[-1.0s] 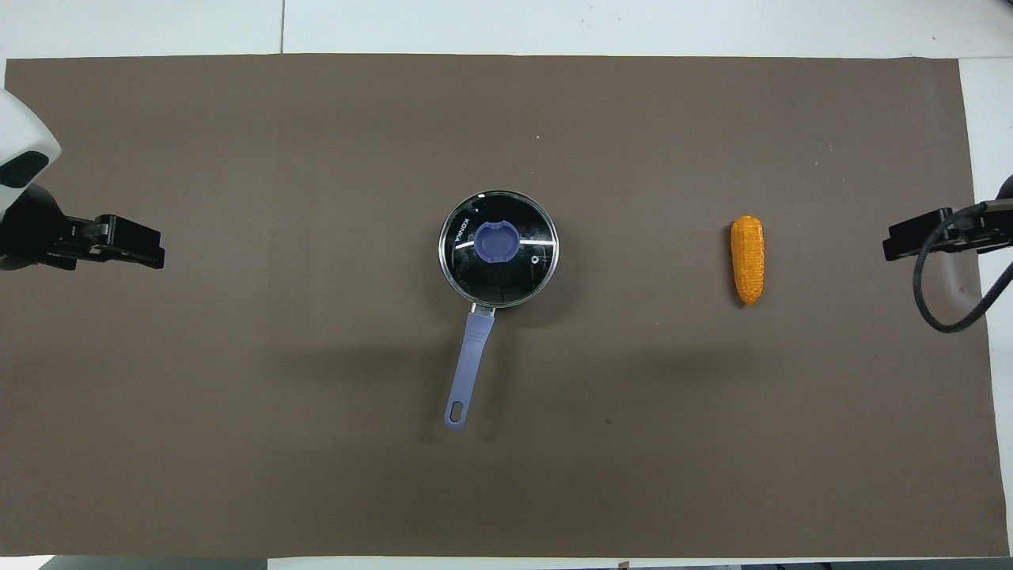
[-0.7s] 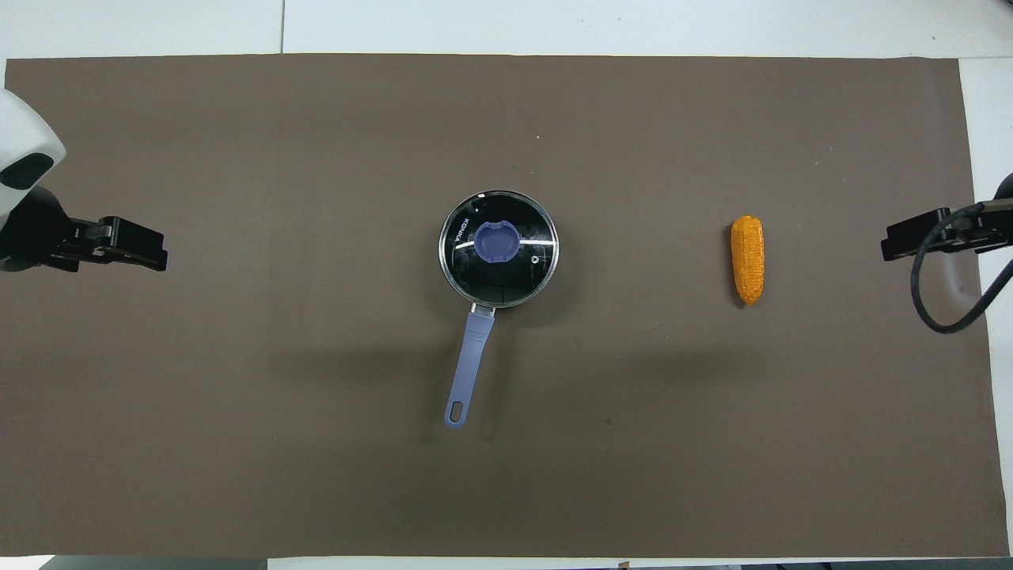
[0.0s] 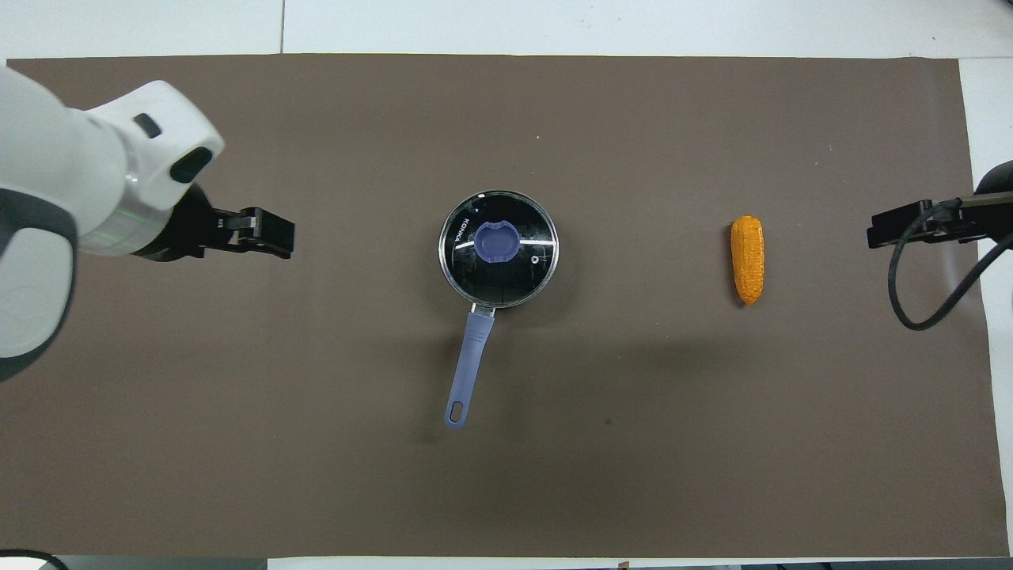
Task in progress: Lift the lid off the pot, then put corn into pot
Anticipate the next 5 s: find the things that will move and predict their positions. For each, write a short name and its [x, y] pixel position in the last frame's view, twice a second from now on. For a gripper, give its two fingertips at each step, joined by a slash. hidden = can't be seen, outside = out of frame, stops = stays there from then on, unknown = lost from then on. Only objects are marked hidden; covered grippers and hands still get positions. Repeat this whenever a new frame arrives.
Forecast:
glass lid with blue knob: [499, 247] [499, 247] [499, 247] [499, 247] [499, 247] [498, 247] [497, 247] [497, 247] [469, 234] [315, 209] [186, 227]
orange corn cob: [747, 260] [747, 260] [747, 260] [745, 260] [738, 259] [735, 249] [722, 240] [706, 235] [686, 235] [573, 240] [502, 248]
robot's left gripper: [290, 245]/[210, 246] [465, 225]/[396, 221] [514, 226]/[448, 225] [525, 228]/[461, 227] [526, 232]/[464, 229] [524, 237]/[462, 234] [520, 235]/[469, 233] [517, 234]/[474, 233] [507, 224]/[461, 225] [332, 182]/[284, 189] [156, 207]/[113, 210]
robot's right gripper: [956, 233]/[872, 237] [818, 259]/[753, 258] [780, 265]/[723, 264] [762, 267]/[720, 266] [751, 269]/[729, 270] [752, 254]/[727, 257] [737, 246]/[711, 249] [721, 244]/[694, 246] [714, 242]/[688, 244] [599, 245]/[572, 244] [498, 252]/[474, 252]

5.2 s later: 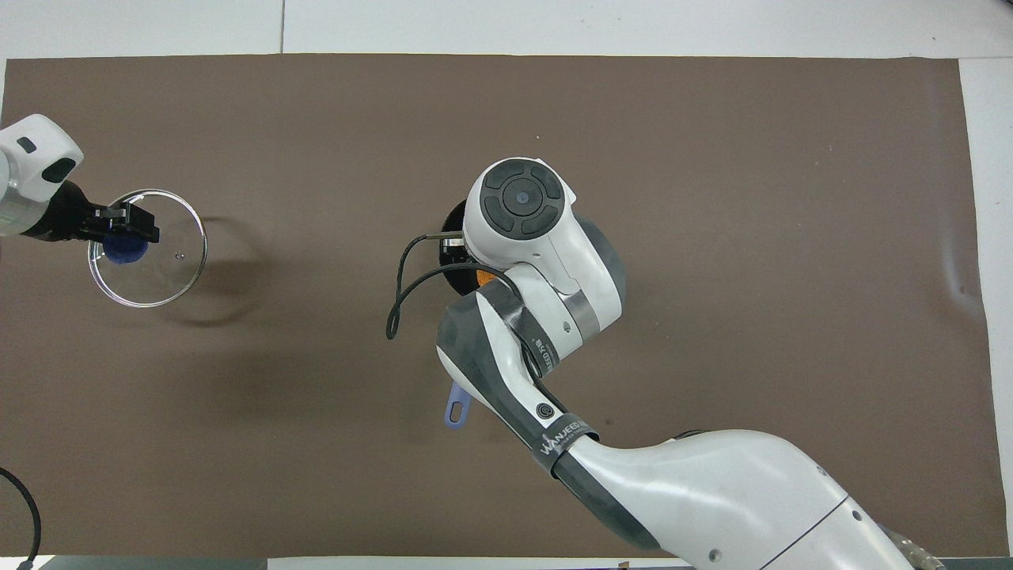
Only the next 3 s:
glass lid with blue knob: [147, 247] [174, 272] [180, 280] stops
robot's left gripper: [152, 235]/[111, 237] [181, 262]/[142, 264] [186, 263]/[137, 267] [135, 221]/[69, 228] [106, 247]/[29, 253] [140, 274]/[59, 278] [139, 270]/[54, 273]
robot's right gripper: [503, 253]/[479, 253] [561, 222]/[498, 221] [762, 214]/[681, 218] [953, 256]/[861, 258] [966, 251]/[876, 253] [967, 249]/[877, 251] [975, 249]/[883, 251]

